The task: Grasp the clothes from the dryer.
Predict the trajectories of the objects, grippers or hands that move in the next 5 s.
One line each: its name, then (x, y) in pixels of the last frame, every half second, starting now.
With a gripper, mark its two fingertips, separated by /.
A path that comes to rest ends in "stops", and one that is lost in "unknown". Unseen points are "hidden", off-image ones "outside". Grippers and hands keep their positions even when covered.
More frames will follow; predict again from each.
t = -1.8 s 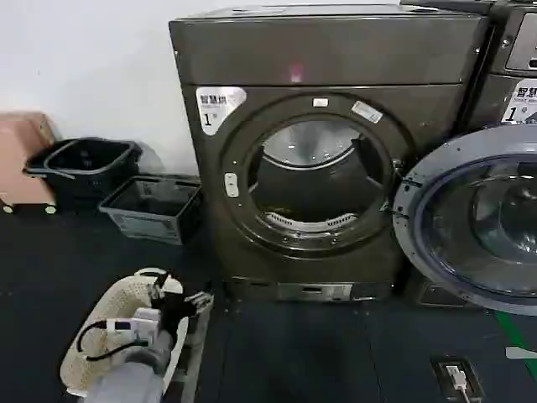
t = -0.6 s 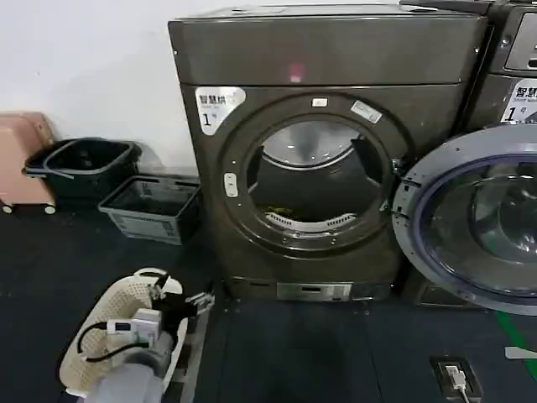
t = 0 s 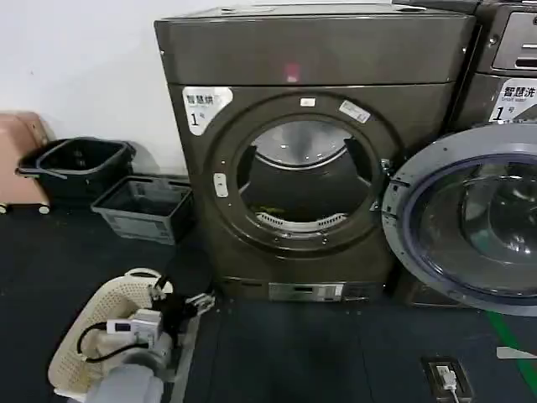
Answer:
dark garment with yellow print: (273, 212) (266, 212) (256, 212) (248, 212) (239, 212) (229, 212) (221, 212) (216, 212) (215, 212) (213, 217) (210, 222)

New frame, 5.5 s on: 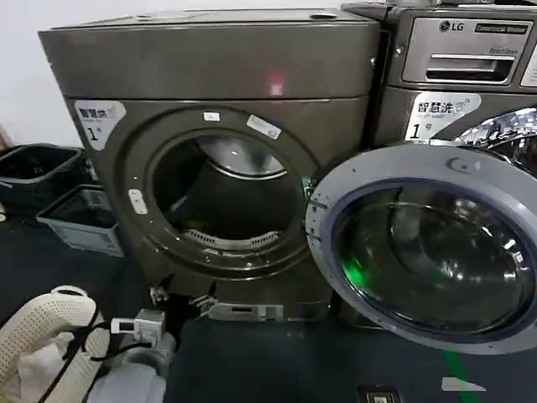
dark garment with yellow print: (207, 228) (202, 235) (197, 246) (190, 259) (183, 275) (180, 290) (180, 296) stops
robot gripper: (173, 275)/(215, 282) (174, 275)/(215, 284) (174, 276)/(215, 284) (175, 273)/(215, 282) (174, 275)/(215, 283) (174, 275)/(215, 284) (172, 274)/(212, 285) (166, 265)/(196, 285) (170, 262)/(183, 289) (187, 267)/(179, 297) (192, 275)/(182, 302)

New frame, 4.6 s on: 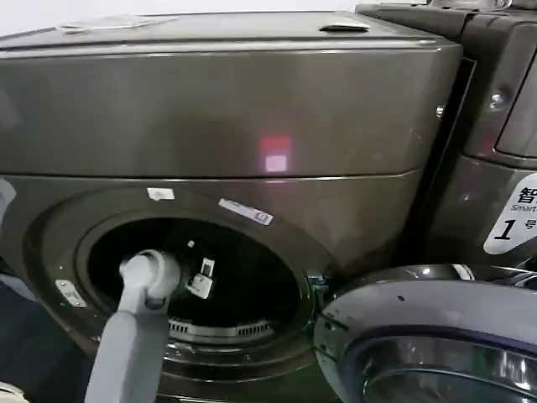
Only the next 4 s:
dark garment with yellow print: (180, 296) (180, 296) (180, 296) (184, 295) (186, 295) (233, 277) (234, 259) stops
robot gripper: (190, 269)/(180, 298) (193, 277)/(183, 304) (192, 279)/(185, 305) (189, 287)/(187, 297) (189, 289)/(188, 293) (224, 260)/(226, 263) (224, 238)/(228, 240) (221, 239)/(225, 240) (219, 242)/(223, 242)

